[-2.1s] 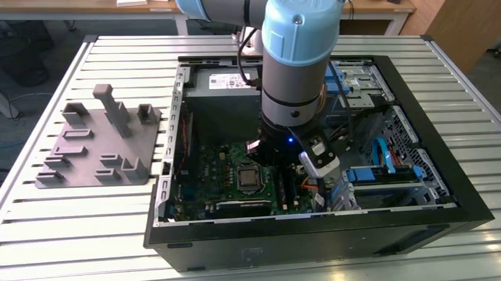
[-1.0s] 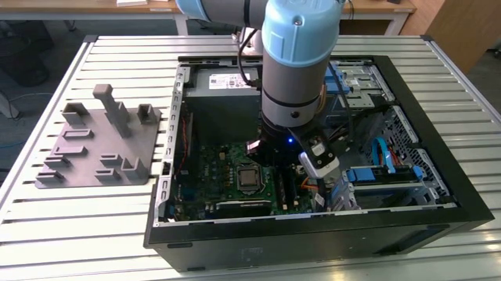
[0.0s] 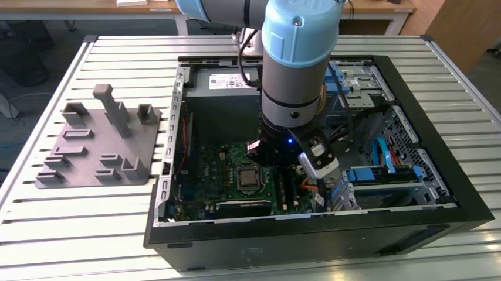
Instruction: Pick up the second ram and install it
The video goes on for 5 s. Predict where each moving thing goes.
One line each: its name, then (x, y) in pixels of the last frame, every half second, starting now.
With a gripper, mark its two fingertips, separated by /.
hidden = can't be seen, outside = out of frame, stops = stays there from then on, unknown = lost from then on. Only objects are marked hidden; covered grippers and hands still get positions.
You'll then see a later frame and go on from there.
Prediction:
gripper: (280, 174)/(278, 174) (281, 174)/(279, 174) (281, 174)/(279, 174) (281, 175)/(279, 175) (281, 175)/(279, 176) (281, 175)/(279, 176) (282, 176)/(278, 176) (283, 173)/(277, 173) (285, 166)/(278, 167) (282, 162)/(282, 162) (281, 158)/(281, 158)

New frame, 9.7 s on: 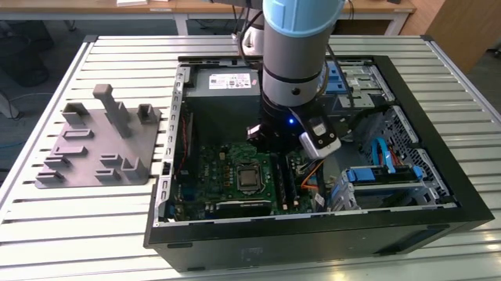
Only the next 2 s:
gripper: (280, 160)/(280, 160) (281, 169)/(281, 169) (283, 177)/(283, 177) (283, 182)/(283, 182) (283, 185)/(283, 185)

